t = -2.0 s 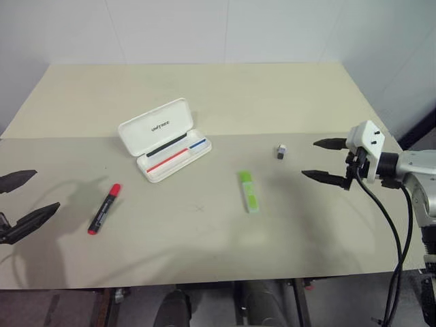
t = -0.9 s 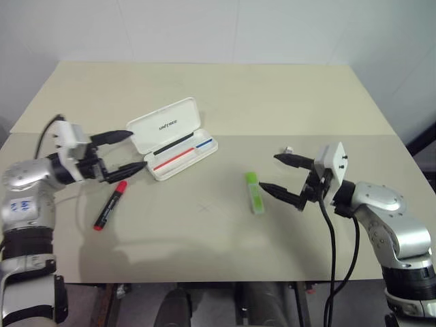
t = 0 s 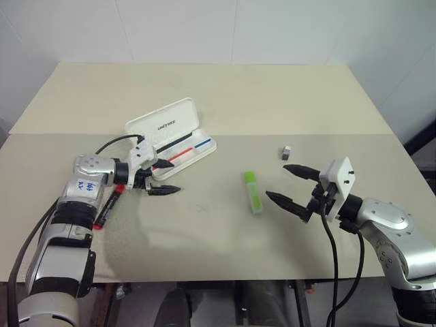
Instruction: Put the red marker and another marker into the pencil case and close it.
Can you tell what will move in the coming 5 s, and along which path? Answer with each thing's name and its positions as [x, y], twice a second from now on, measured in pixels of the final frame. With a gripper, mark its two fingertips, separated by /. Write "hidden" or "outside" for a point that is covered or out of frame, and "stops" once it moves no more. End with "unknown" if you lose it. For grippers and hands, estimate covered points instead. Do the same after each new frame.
white pencil case: [171, 140] [172, 140] [181, 135] [200, 161] [203, 172] [198, 185] [193, 189] stops
left gripper: [174, 165]/[181, 189] [171, 168]/[174, 174] [172, 166]/[176, 172] [179, 193]/[181, 198] [181, 205]/[183, 210] [177, 216]/[177, 222] [175, 214]/[174, 229] [177, 204]/[174, 236] [170, 173]/[178, 207] [152, 122]/[178, 157] [109, 148]/[147, 169]
right gripper: [283, 166]/[266, 192] [287, 170]/[270, 196] [287, 167]/[270, 193] [292, 168]/[275, 194] [296, 169]/[279, 195] [300, 169]/[283, 195] [298, 176]/[282, 204] [292, 187]/[280, 219] [290, 181]/[278, 213] [291, 167]/[276, 197] [281, 170]/[274, 205]

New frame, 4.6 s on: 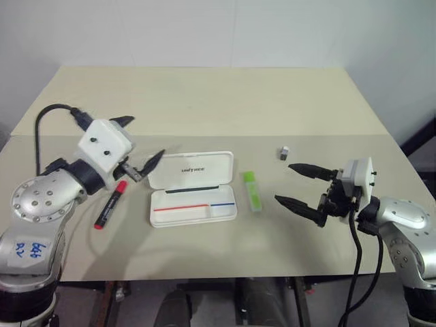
black marker with red cap: [111, 204] [107, 203] [103, 202] [98, 199] [97, 198] [96, 198] [109, 170] [155, 125] [173, 144] [182, 168] [191, 193]
left gripper: [134, 118]/[165, 150] [103, 156]/[142, 174] [72, 193]/[119, 198] [64, 206]/[109, 202] [77, 202]/[106, 200] [90, 198]/[103, 198] [105, 168]/[116, 171] [155, 121]/[162, 130] [173, 139]/[179, 149] [181, 162]/[186, 173] [190, 186]/[194, 198]
right gripper: [288, 166]/[275, 196] [279, 171]/[274, 207] [270, 177]/[273, 218] [266, 180]/[270, 222] [266, 183]/[270, 227] [266, 187]/[270, 231] [279, 188]/[278, 227] [296, 193]/[293, 228] [297, 192]/[292, 226] [296, 190]/[288, 223] [294, 189]/[283, 221]

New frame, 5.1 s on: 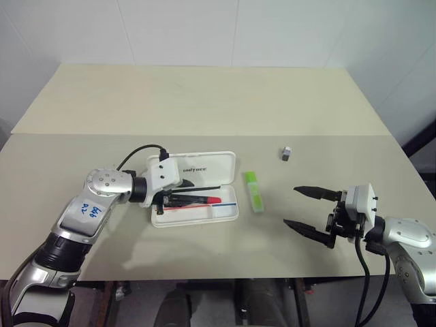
white pencil case: [193, 189] [193, 189] [193, 189] [192, 189] [191, 190] [192, 192] [188, 194] [187, 194] [184, 195] stops
black marker with red cap: [194, 200] [193, 198] [193, 197] [193, 197] [193, 198] [194, 200] [191, 202] [189, 202] [187, 202] stops
green highlighter: [253, 191] [253, 191] [253, 191] [253, 191] [251, 192] [258, 184] [273, 160] [274, 156] [271, 155] [267, 156] [265, 159]
left gripper: [195, 185]/[196, 202] [197, 168]/[202, 200] [181, 160]/[193, 198] [144, 172]/[162, 209] [121, 184]/[137, 224] [112, 181]/[129, 221] [118, 177]/[133, 217] [121, 175]/[136, 216] stops
right gripper: [294, 188]/[283, 220] [287, 177]/[270, 205] [274, 173]/[255, 198] [261, 179]/[242, 201] [259, 185]/[243, 202] [262, 179]/[253, 192] [278, 156]/[272, 165] [280, 150]/[275, 158] [279, 145]/[272, 153] [274, 143]/[264, 153] [271, 147]/[261, 160]

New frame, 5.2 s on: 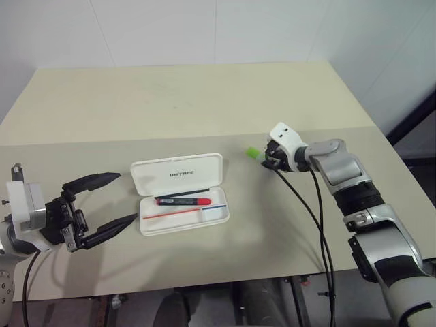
green highlighter: [265, 160] [265, 161] [265, 156] [263, 133] [250, 148] [225, 202] [187, 212] [157, 218] [162, 219] [165, 222] [170, 223]
left gripper: [121, 174]/[138, 215] [120, 173]/[138, 213] [123, 172]/[140, 212] [127, 170]/[144, 210] [122, 176]/[135, 215] [117, 196]/[127, 236] [111, 204]/[122, 245] [97, 204]/[110, 245] [71, 216]/[88, 256] [64, 216]/[84, 256] [74, 207]/[93, 247]
right gripper: [271, 150]/[261, 163] [269, 153]/[261, 164] [268, 150]/[261, 159] [266, 129]/[258, 137] [252, 141]/[246, 156] [225, 193]/[222, 208] [189, 205]/[187, 219] [161, 211]/[161, 224] [165, 211]/[165, 225] [167, 211]/[167, 230] [176, 200]/[179, 239]

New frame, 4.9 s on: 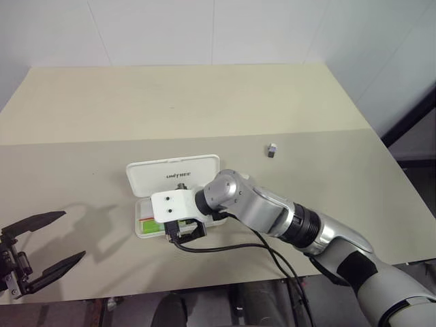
white pencil case: [177, 196] [180, 195] [182, 195] [182, 195] [181, 195] [174, 196] [166, 199] stops
black marker with red cap: hidden [185, 202] [185, 202] [185, 202] [184, 202] [178, 204] [171, 206] stops
green highlighter: [169, 223] [172, 222] [173, 221] [173, 221] [173, 221] [168, 223] [161, 225] stops
small grey and white eraser: [272, 151] [277, 150] [279, 150] [279, 150] [277, 151] [268, 152] [257, 150] [252, 150] [249, 148] [248, 135] [233, 104]
left gripper: [66, 213]/[86, 252] [104, 184]/[120, 229] [124, 141]/[141, 186] [112, 118]/[131, 159] [75, 140]/[90, 181] [40, 150]/[54, 195] [52, 166]/[56, 210] [60, 163]/[64, 207] [64, 156]/[69, 201] [71, 150]/[77, 196] [84, 150]/[91, 196]
right gripper: [170, 202]/[172, 242] [203, 192]/[208, 228] [246, 164]/[242, 195] [284, 139]/[264, 161] [296, 144]/[267, 156] [292, 149]/[258, 157] [281, 147]/[247, 155] [275, 147]/[243, 155] [259, 147]/[242, 152] [254, 136]/[243, 141] [239, 107]/[231, 112]

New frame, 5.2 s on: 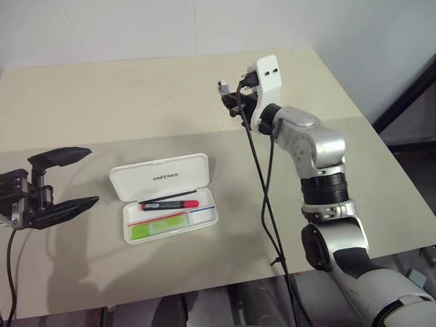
white pencil case: [165, 198] [170, 195] [167, 194] [167, 194] [167, 194] [170, 194] [170, 194] [174, 193] [176, 193] [177, 192] [178, 196]
black marker with red cap: [170, 205] [174, 202] [172, 202] [172, 202] [172, 202] [174, 202] [174, 202] [177, 201] [179, 200] stops
green highlighter: [159, 226] [163, 223] [161, 222] [161, 222] [161, 222] [164, 221] [164, 221] [167, 221] [168, 220] stops
small grey and white eraser: [223, 89] [216, 140] [221, 200] [211, 207] [207, 213] [208, 213] [208, 213] [210, 213] [211, 213] stops
left gripper: [91, 151]/[99, 198] [115, 187]/[121, 237] [90, 204]/[98, 253] [79, 207]/[91, 254] [75, 208]/[88, 253] [76, 197]/[92, 241] [74, 163]/[94, 188] [74, 144]/[76, 148] [108, 145]/[110, 148] [142, 145]/[144, 147] [159, 162]/[160, 165]
right gripper: [230, 93]/[222, 97] [224, 140]/[219, 150] [227, 196]/[225, 205] [214, 199]/[214, 214] [206, 200]/[208, 222] [209, 201]/[219, 236] [220, 167]/[221, 203] [237, 163]/[234, 198] [255, 176]/[251, 212] [272, 189]/[268, 227] [276, 187]/[270, 224]

